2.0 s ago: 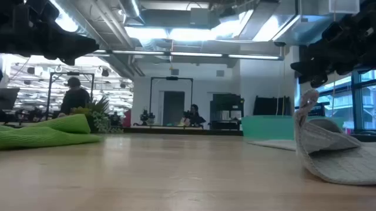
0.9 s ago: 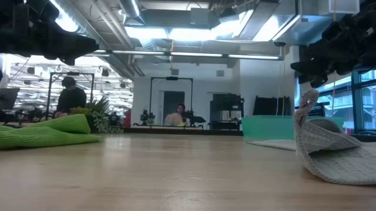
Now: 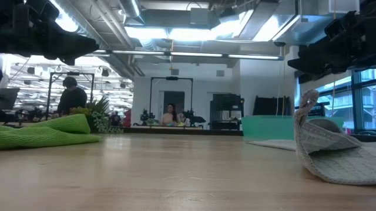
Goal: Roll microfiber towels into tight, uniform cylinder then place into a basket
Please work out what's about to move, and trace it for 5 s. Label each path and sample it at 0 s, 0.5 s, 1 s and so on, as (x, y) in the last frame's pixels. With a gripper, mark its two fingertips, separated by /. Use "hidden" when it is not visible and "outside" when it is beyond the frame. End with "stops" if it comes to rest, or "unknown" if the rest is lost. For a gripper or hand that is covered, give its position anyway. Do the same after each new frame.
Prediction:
robot's left gripper: (99, 46)/(96, 43) (99, 46)/(96, 43) (99, 46)/(96, 43) (98, 36)/(94, 32) (95, 16)/(94, 16) (97, 41)/(97, 41) (53, 79)/(53, 79) (70, 104)/(69, 103) (78, 115)/(81, 114) (77, 136)/(80, 136) (78, 140)/(80, 141)
robot's right gripper: (298, 55)/(288, 64) (298, 53)/(288, 62) (298, 43)/(287, 53) stops

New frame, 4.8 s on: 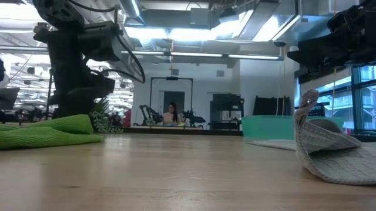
green microfiber towel: (38, 134) (43, 134) (88, 132) (108, 133) (125, 133) (125, 133) (125, 133) (125, 133) (127, 133) stops
robot's left gripper: (78, 140)/(81, 141) (89, 139)/(90, 139) (156, 108)/(156, 108) (190, 116)/(191, 116) (191, 114)/(193, 115) (138, 87)/(140, 86) (70, 80)/(74, 80) (47, 112)/(51, 114) (56, 136)/(60, 138) (52, 140)/(52, 140) (53, 140)/(53, 140)
robot's right gripper: (298, 46)/(287, 55) (298, 46)/(287, 55) (298, 46)/(287, 55) (297, 46)/(287, 55) (297, 46)/(287, 55) (297, 48)/(287, 57) (297, 48)/(287, 57) (297, 48)/(287, 57) (297, 48)/(287, 57) (297, 47)/(287, 57) (293, 40)/(285, 49)

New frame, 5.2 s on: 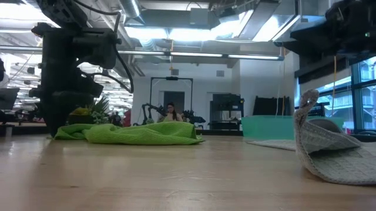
green microfiber towel: (130, 134) (130, 134) (130, 134) (130, 134) (130, 134) (129, 134) (132, 130) (151, 114) (165, 101) (171, 94) (168, 102)
robot's left gripper: (53, 140)/(53, 140) (53, 140)/(53, 140) (53, 140)/(53, 140) (53, 140)/(53, 140) (53, 140)/(53, 140) (53, 140)/(53, 140) (58, 122)/(58, 122) (92, 77)/(92, 77) (116, 36)/(116, 36) (122, 35)/(122, 35) (123, 52)/(123, 52)
robot's right gripper: (289, 35)/(282, 44) (256, 54)/(254, 61) (221, 93)/(221, 95) (194, 119)/(196, 120) (197, 130)/(199, 131) (198, 139)/(200, 139) (194, 117)/(194, 117) (203, 75)/(203, 75) (216, 43)/(216, 43) (219, 41)/(219, 41) (220, 52)/(220, 52)

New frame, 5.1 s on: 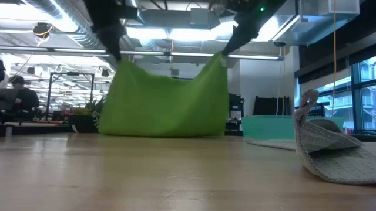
green microfiber towel: (167, 104) (167, 121) (164, 131) (162, 134) (161, 136) (160, 139) (159, 139) (155, 140) (151, 141) (150, 141) (143, 141)
gray waffle-weave towel: (337, 153) (337, 153) (337, 153) (337, 153) (337, 153) (337, 153) (337, 153) (336, 153) (329, 151) stops
robot's left gripper: (118, 59)/(118, 59) (92, 84)/(92, 84) (50, 114)/(50, 114) (47, 121)/(46, 121) (29, 120)/(22, 118) (86, 86)/(85, 86) (82, 123)/(83, 125) (61, 143)/(59, 144) (68, 127)/(65, 126) (75, 125)/(74, 127) (58, 141)/(56, 142)
robot's right gripper: (224, 55)/(224, 55) (237, 85)/(237, 85) (261, 108)/(261, 108) (262, 107)/(259, 108) (260, 98)/(250, 102) (245, 109)/(236, 113) (239, 142)/(234, 141) (231, 144)/(230, 142) (224, 131)/(223, 128) (220, 133)/(215, 133) (217, 144)/(216, 142)

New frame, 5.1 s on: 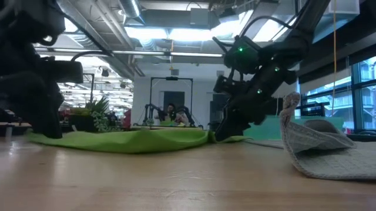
green microfiber towel: (141, 141) (138, 141) (136, 141) (135, 141) (140, 142) (141, 142) (140, 142) (150, 135) (163, 127) (183, 127) (182, 127)
robot's left gripper: (57, 141)/(55, 142) (85, 112)/(84, 112) (73, 135)/(72, 137) (61, 141)/(59, 142) (79, 118)/(76, 118) (80, 116)/(78, 116) (81, 115)/(78, 115) (81, 115)/(78, 115) (80, 116)/(77, 116) (98, 110)/(97, 110) (103, 122)/(107, 121)
robot's right gripper: (216, 143)/(216, 141) (211, 117)/(210, 116) (210, 133)/(204, 134) (208, 145)/(206, 142) (224, 119)/(215, 117) (253, 125)/(228, 123) (237, 149)/(227, 145) (205, 120)/(205, 120) (200, 101)/(200, 101) stops

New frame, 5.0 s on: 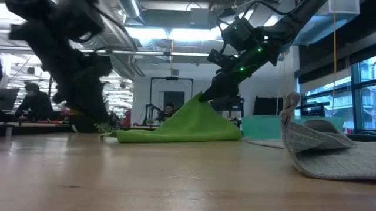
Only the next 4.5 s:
green microfiber towel: (182, 127) (182, 127) (182, 127) (182, 126) (182, 125) (181, 123) (183, 125) (182, 129) (180, 134) (179, 135)
robot's left gripper: (103, 122)/(107, 121) (106, 126)/(112, 124) (106, 133)/(112, 131) (111, 137)/(114, 136) (121, 118)/(121, 118) (127, 107)/(127, 107) (132, 113)/(132, 113) (129, 115)/(131, 115) (142, 114)/(145, 114) (136, 134)/(139, 135)
robot's right gripper: (200, 100)/(200, 100) (200, 100)/(200, 100) (200, 100)/(200, 100) (200, 100)/(200, 100) (202, 95)/(202, 95) (209, 97)/(209, 97) (210, 98)/(210, 98) (210, 99)/(211, 98) (207, 105)/(207, 105) (212, 123)/(213, 123)

